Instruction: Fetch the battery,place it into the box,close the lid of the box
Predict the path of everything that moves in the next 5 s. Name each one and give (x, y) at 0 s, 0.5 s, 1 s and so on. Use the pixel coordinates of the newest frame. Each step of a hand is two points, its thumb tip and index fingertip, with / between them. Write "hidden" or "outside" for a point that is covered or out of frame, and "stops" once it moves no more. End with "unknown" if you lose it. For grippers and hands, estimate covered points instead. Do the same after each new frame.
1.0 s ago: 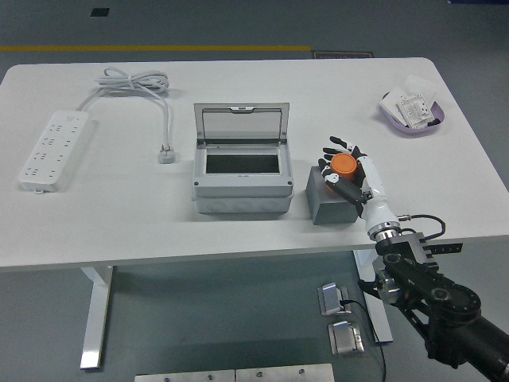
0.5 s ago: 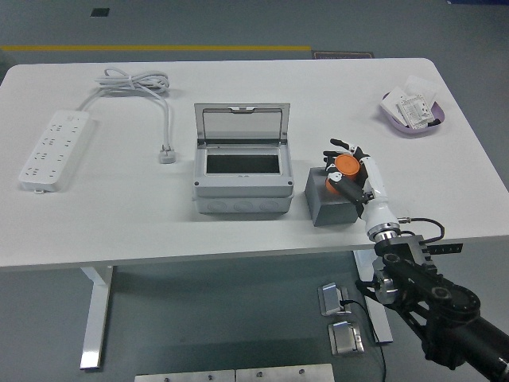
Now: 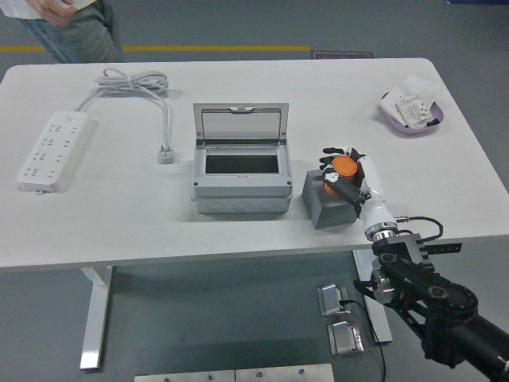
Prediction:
orange cylindrical battery: (340, 175) (331, 165) (323, 144) (258, 150) (249, 153) (251, 160) (237, 166) (230, 166) stops
black and white robot hand: (324, 166)/(324, 150) (313, 156)/(308, 142) (301, 138)/(295, 125) (235, 156)/(228, 137) (225, 162)/(218, 142) (227, 169)/(219, 148) (202, 165)/(208, 128) (202, 138)/(214, 104) (225, 95)/(238, 70) (228, 108)/(241, 86) (220, 124)/(232, 100)
human hand on the left: (74, 9)/(68, 21) (140, 32)/(139, 39) (193, 54)/(187, 60) (202, 127)/(195, 135) (201, 132)/(196, 135) stops
human hand on the right: outside (223, 21)/(215, 31) (298, 80)/(291, 94) (278, 122)/(291, 132) (283, 129)/(288, 134) (278, 131)/(287, 130) (281, 130)/(288, 127) (281, 129)/(289, 130) (277, 133)/(287, 128) stops

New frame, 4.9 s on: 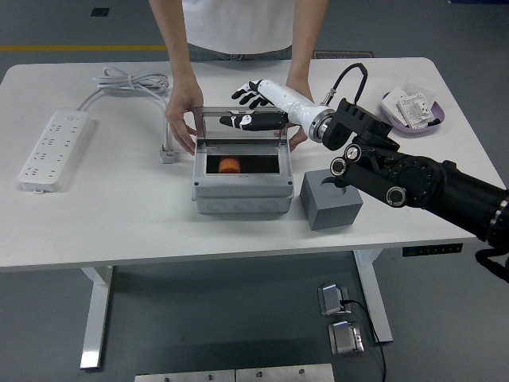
transparent hinged box lid: (241, 125) (241, 131) (241, 141) (243, 157) stops
black and white robot hand: (220, 120)/(232, 97) (220, 138)/(230, 114) (217, 161)/(225, 136) (231, 165)/(239, 140) (261, 134)/(269, 106) (354, 96)/(360, 76) (432, 121)/(418, 90) (438, 133)/(418, 98) (432, 136)/(412, 99) stops
human hand on the left: (201, 133)/(196, 136) (201, 128)/(195, 133) (203, 133)/(196, 133) (180, 114)/(174, 120) (68, 51)/(59, 58) outside outside outside outside outside outside
human hand on the right: (277, 134)/(287, 130) (281, 123)/(289, 134) (283, 124)/(291, 128) (280, 129)/(287, 131) outside outside outside outside outside outside outside

